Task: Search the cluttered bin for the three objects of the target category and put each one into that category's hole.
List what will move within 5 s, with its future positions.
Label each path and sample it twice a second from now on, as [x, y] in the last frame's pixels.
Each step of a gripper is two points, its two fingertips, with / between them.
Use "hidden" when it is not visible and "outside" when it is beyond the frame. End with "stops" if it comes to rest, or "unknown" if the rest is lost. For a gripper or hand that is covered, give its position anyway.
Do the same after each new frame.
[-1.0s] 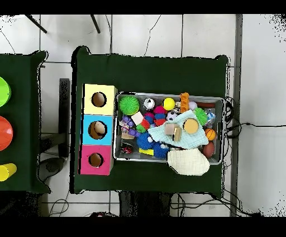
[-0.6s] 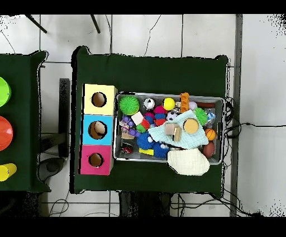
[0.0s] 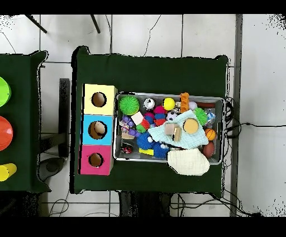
gripper: [111, 219]/[116, 220] [111, 213]/[116, 214] [105, 225]/[110, 225] [85, 219]/[90, 218] [100, 212]/[105, 212] [110, 221]/[114, 222] [107, 211]/[111, 212] [103, 211]/[108, 211] [106, 216]/[110, 216] [108, 225]/[113, 226] [104, 215]/[108, 215]

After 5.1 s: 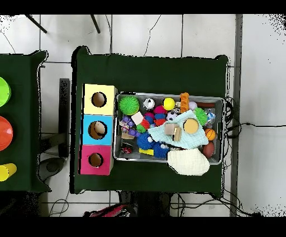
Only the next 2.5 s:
gripper: [104, 214]/[108, 215] [100, 224]/[104, 224] [61, 231]/[65, 228] outside outside outside

